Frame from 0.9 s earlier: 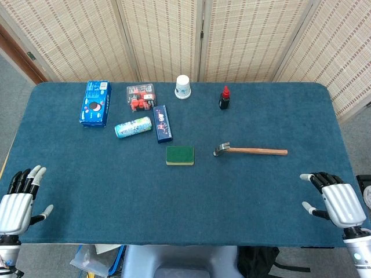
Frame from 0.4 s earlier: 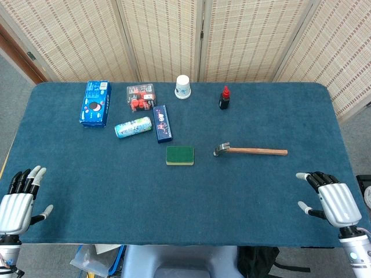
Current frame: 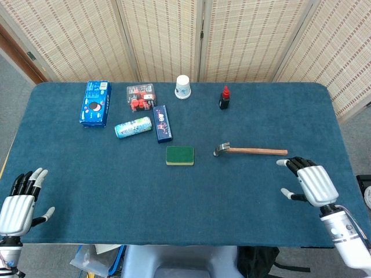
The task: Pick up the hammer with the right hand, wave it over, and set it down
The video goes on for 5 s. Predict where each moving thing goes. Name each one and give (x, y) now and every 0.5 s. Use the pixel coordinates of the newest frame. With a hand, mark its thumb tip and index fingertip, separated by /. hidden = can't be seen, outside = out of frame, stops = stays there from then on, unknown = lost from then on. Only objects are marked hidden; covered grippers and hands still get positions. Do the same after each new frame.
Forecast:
left robot hand: (53, 208)/(46, 171) (48, 212)/(41, 174) (50, 214)/(43, 176) (50, 214)/(43, 177) (49, 215)/(41, 178) (49, 215)/(41, 179) (49, 216)/(40, 179) (48, 217)/(40, 180) stops
right robot hand: (282, 190)/(278, 162) (255, 170)/(249, 145) (243, 161)/(238, 140) (238, 158)/(233, 141) (236, 156)/(232, 144) (236, 155)/(232, 145) (236, 153)/(233, 145) (237, 153)/(233, 145) (237, 152)/(233, 143) (239, 149)/(235, 141) (229, 150)/(225, 142)

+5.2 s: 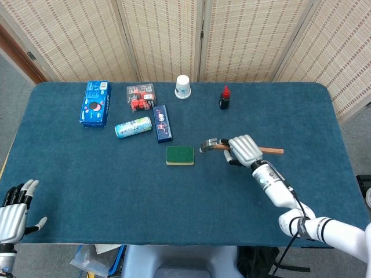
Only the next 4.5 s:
claw hammer with wooden handle: (239, 148) (221, 149) (214, 149) (219, 145) (217, 150) (227, 143) (250, 145) (251, 158) (248, 169) (248, 169)
left robot hand: (46, 218)/(38, 181) (42, 220)/(33, 184) (41, 222)/(31, 185) (44, 220)/(35, 184) (42, 222)/(32, 185) (42, 221)/(33, 184) (46, 221)/(38, 184) (45, 220)/(35, 183) (45, 215)/(35, 178) (47, 211)/(38, 174)
right robot hand: (225, 151)/(221, 142) (206, 152)/(202, 144) (199, 152)/(195, 144) (204, 149)/(199, 140) (202, 153)/(197, 145) (212, 146)/(208, 137) (235, 146)/(232, 137) (238, 155)/(234, 134) (267, 164)/(264, 136) (303, 173)/(299, 155)

